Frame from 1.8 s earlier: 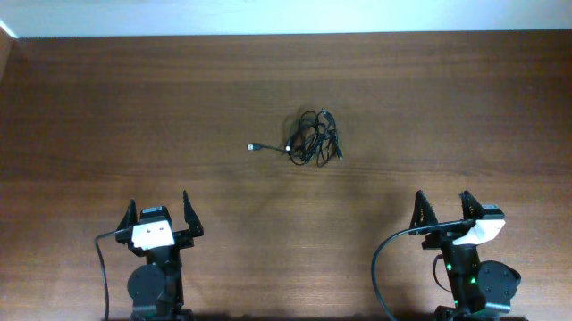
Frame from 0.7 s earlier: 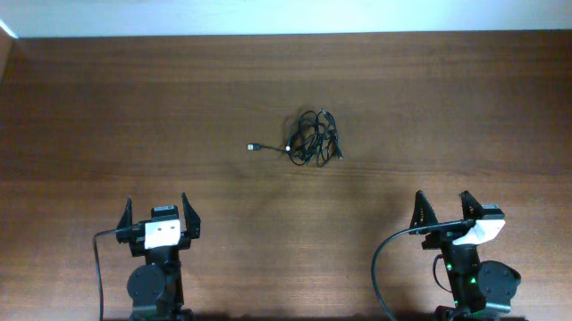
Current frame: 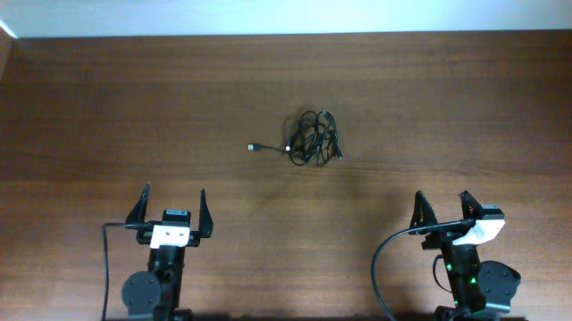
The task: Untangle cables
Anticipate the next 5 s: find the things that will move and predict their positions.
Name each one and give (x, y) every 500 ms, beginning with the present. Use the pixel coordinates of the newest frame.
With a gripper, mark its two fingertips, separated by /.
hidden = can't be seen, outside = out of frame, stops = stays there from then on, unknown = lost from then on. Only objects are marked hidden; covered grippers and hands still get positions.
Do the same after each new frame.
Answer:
long black cable: (316, 137) (316, 137) (316, 137) (316, 139) (314, 141) (320, 121) (329, 95) (318, 83) (307, 75) (303, 106) (327, 148)
black cable with large plugs: (307, 141) (307, 141) (307, 141) (307, 142) (307, 144) (318, 125) (333, 102) (324, 96) (314, 92) (301, 115) (316, 150)
thin black cable: (314, 137) (314, 137) (314, 137) (313, 141) (311, 143) (316, 127) (322, 105) (315, 97) (307, 93) (303, 116) (310, 144)
robot's left gripper: (148, 185)/(200, 190) (154, 94)/(205, 110) (165, 65)/(211, 79) (338, 120)/(348, 124) (319, 135)/(329, 138) (346, 60)/(346, 60) (273, 59)/(273, 59) (280, 43)/(280, 43) (247, 44)/(247, 44) (197, 65)/(238, 63) (300, 108)/(320, 113)
robot's right gripper: (420, 193)/(462, 192) (423, 180)/(466, 178) (407, 110)/(441, 120) (408, 129)/(431, 139) (410, 130)/(435, 141) (346, 92)/(365, 98) (406, 108)/(406, 108) (372, 102)/(395, 110) (358, 96)/(358, 96) (386, 89)/(391, 90) (440, 83)/(481, 99)

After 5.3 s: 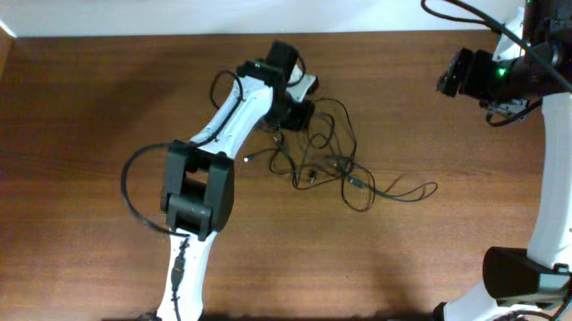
long black cable: (340, 160) (315, 93) (297, 98) (299, 94) (321, 85) (301, 113) (262, 99) (256, 96) (306, 95) (401, 111) (459, 110)
black cable with large plugs: (326, 162) (305, 107) (285, 113) (295, 113) (341, 115) (316, 147) (305, 149) (303, 150) (303, 150) (344, 158) (362, 155)
thin black cable: (313, 153) (300, 114) (276, 115) (287, 114) (339, 116) (321, 142) (311, 140) (309, 140) (310, 140) (351, 145) (347, 138)
robot's left gripper: (307, 126)/(307, 126) outside outside outside (219, 73)/(219, 73) (286, 22)/(286, 22) outside (163, 2)/(163, 2) outside (151, 77)/(190, 63) (341, 112)/(366, 130)
robot's right gripper: (439, 84)/(480, 99) (352, 64)/(384, 66) (315, 85)/(342, 80) (304, 51)/(307, 51) (422, 57)/(422, 57) (379, 84)/(410, 89) (379, 84)/(409, 89) (279, 72)/(307, 70) (265, 49)/(265, 49) outside (492, 26)/(492, 26)

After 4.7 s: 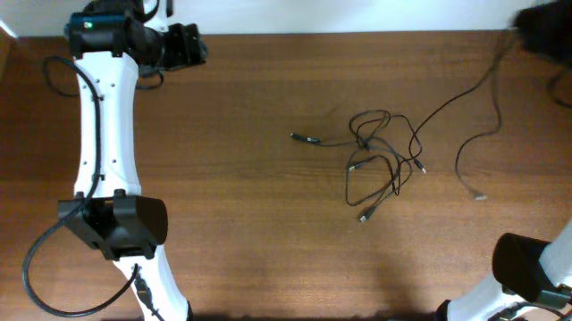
long black cable: (449, 120) (467, 103) (484, 86) (563, 169) (528, 126) (523, 120) stops
black cable with large plugs: (372, 164) (356, 149) (340, 134) (354, 143) (354, 143) (323, 109) (299, 76) (285, 46) (321, 88) (370, 148) (353, 162)
thin black cable: (377, 148) (326, 131) (275, 114) (270, 118) (270, 118) (283, 126) (288, 124) (286, 114) (288, 108) (292, 104) (292, 103)
robot's left gripper: (175, 61)/(211, 52) (366, 136)/(370, 139) (283, 106)/(283, 106) (281, 120)/(281, 120) (280, 121)/(280, 121) (268, 51)/(268, 51) outside outside (247, 25)/(247, 25) (345, 117)/(345, 117) (297, 133)/(336, 145)
robot's right gripper: (507, 16)/(507, 16) (492, 32)/(492, 32) outside outside outside (439, 39)/(474, 42) (328, 91)/(361, 87) (280, 62)/(302, 50) (352, 72)/(352, 72) (388, 144)/(388, 144) (397, 123)/(424, 146)

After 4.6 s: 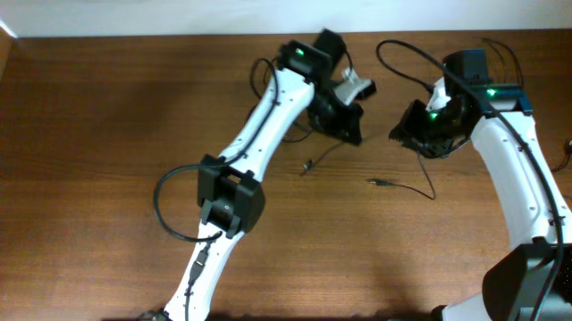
black cable with large plugs: (380, 160) (346, 162) (313, 164) (376, 194) (427, 218) (422, 167) (443, 173) (444, 184) (478, 182) (523, 177) (531, 159)
robot's left gripper: (360, 143)/(362, 143) (297, 133)/(335, 147) (140, 62)/(184, 43) (144, 64)/(187, 45) (144, 64)/(187, 45) (144, 64)/(187, 45) (144, 64)/(187, 45) (144, 64)/(187, 45) (144, 64)/(187, 45) (144, 64)/(188, 45) (150, 64)/(194, 46)
robot's right gripper: (392, 134)/(404, 142) (396, 123)/(424, 146) (274, 154)/(301, 157) (319, 158)/(319, 158) (402, 216)/(434, 222) (411, 168)/(411, 168) (455, 160)/(455, 160) (423, 166)/(444, 174) (438, 166)/(438, 166) outside outside

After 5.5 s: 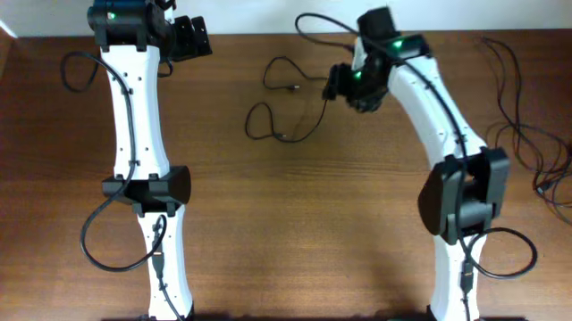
thin black cable: (292, 103) (296, 107) (327, 140) (344, 151) (344, 144) (345, 142) (345, 138) (351, 129) (377, 117) (431, 101) (485, 85)
robot's left gripper: (161, 57)/(206, 45) (149, 43)/(199, 36) (149, 42)/(199, 35) (149, 41)/(199, 35) (149, 41)/(199, 34) (149, 41)/(199, 34) (149, 41)/(199, 35) (159, 54)/(206, 48) (159, 55)/(206, 48) (159, 55)/(206, 49) (162, 58)/(209, 52)
robot's right gripper: (323, 97)/(348, 105) (321, 107)/(321, 107) (367, 78)/(368, 78) (332, 155)/(360, 158) (353, 180)/(353, 180) (335, 111)/(364, 117) (346, 142)/(366, 149) (360, 115)/(360, 115) (330, 137)/(354, 135) (343, 128)/(363, 128) (430, 57)/(430, 57)

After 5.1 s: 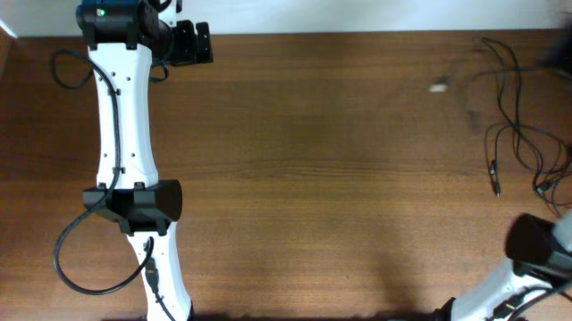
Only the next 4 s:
thin black cable: (496, 82) (542, 163) (556, 221) (542, 260) (542, 260) hidden (544, 263) stops
robot's left gripper: (165, 59)/(211, 52) (170, 58)/(216, 52) (174, 58)/(220, 52) (174, 55)/(220, 49) (173, 40)/(220, 38) (173, 39)/(220, 38) (173, 40)/(220, 38) (152, 30)/(204, 32) (153, 188)/(203, 190)
robot's right gripper: (556, 58)/(556, 58) outside outside outside (393, 101)/(447, 95) (431, 119)/(487, 111) (402, 199)/(447, 189) stops

